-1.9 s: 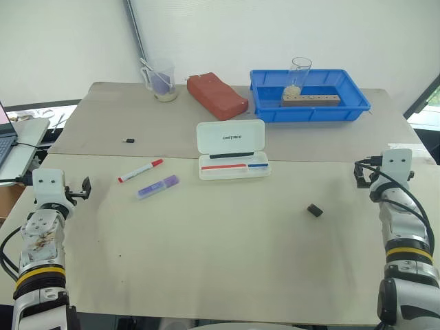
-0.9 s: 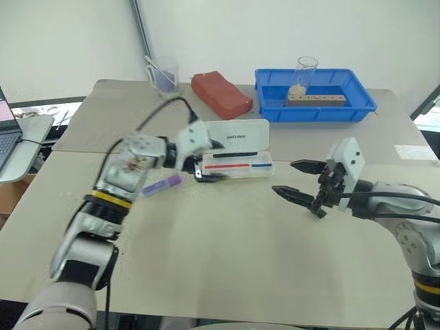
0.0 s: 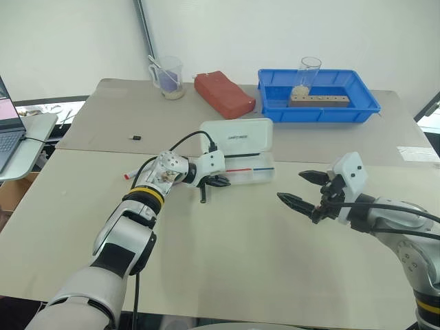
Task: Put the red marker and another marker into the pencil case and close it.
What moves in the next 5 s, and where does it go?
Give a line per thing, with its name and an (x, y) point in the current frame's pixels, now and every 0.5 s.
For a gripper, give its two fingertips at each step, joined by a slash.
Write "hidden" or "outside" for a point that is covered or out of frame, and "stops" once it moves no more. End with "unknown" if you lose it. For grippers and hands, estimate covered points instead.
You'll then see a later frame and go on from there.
white plastic pencil case: (238, 152) (239, 164) (238, 192) (236, 195) (234, 194) stops
white marker with red cap: (144, 170) (144, 170) (148, 168) (148, 168) (148, 168) (148, 168) (148, 168) (145, 158) (148, 140) (225, 189) (229, 202)
left gripper: (229, 180)/(230, 184) (224, 192)/(226, 197) (221, 221)/(221, 225) (220, 223)/(220, 229) (212, 198)/(213, 228) (159, 174)/(170, 200) (134, 163)/(152, 178) (133, 158)/(144, 166) (139, 144)/(143, 149) (211, 184)/(211, 193) (219, 192)/(220, 204)
right gripper: (298, 174)/(277, 194) (296, 175)/(276, 197) (287, 200)/(274, 228) (284, 198)/(270, 226) (280, 192)/(268, 221) (248, 174)/(240, 210) (231, 160)/(222, 196) (238, 157)/(226, 191) (260, 164)/(247, 195) (274, 184)/(260, 213) (272, 191)/(257, 220)

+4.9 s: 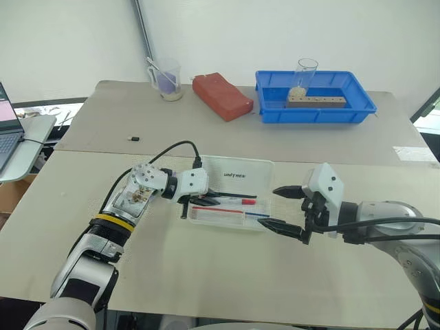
purple highlighter marker: hidden (164, 186) (165, 186) (167, 183) (186, 188) (215, 205) (219, 215) stops
small black eraser: hidden hidden hidden (318, 212) hidden hidden hidden hidden (318, 212) (318, 212) (294, 208)
left gripper: (219, 195)/(221, 204) (221, 179)/(219, 208) (178, 180)/(188, 199) (157, 179)/(169, 191) (180, 184)/(184, 194) (208, 198)/(208, 212) (213, 207)/(212, 220) (216, 200)/(213, 226) (233, 177)/(227, 215) (245, 168)/(237, 211) (238, 178)/(230, 219)
right gripper: (272, 191)/(257, 220) (272, 192)/(258, 221) (247, 183)/(236, 216) (239, 176)/(229, 211) (256, 179)/(244, 211) (269, 186)/(256, 216) (272, 187)/(259, 218) (275, 191)/(262, 221) (307, 198)/(292, 221) (322, 205)/(310, 218) (291, 204)/(287, 211)

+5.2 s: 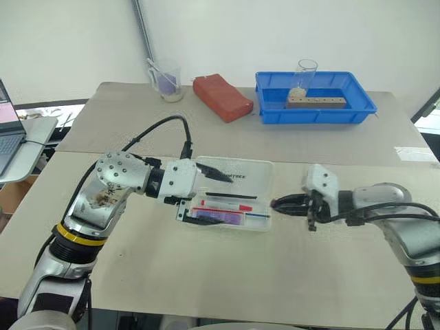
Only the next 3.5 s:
white plastic pencil case: (233, 193) (233, 193) (233, 193) (233, 193) (232, 196) (231, 200) (230, 208) (230, 210)
small black eraser: (278, 205) (265, 216) (260, 223) (260, 223) (260, 223) (260, 223) hidden hidden
left gripper: (233, 182)/(225, 222) (228, 195)/(219, 234) (227, 195)/(219, 234) (194, 138)/(195, 148) (192, 140)/(193, 143) (205, 160)/(206, 164) (219, 201)/(218, 205) (202, 178)/(204, 194)
right gripper: (274, 201)/(272, 208) (262, 211)/(261, 219) (260, 208)/(257, 228) (265, 166)/(251, 197) (269, 155)/(251, 187) (272, 159)/(256, 191) (276, 180)/(263, 214) (282, 183)/(271, 214)

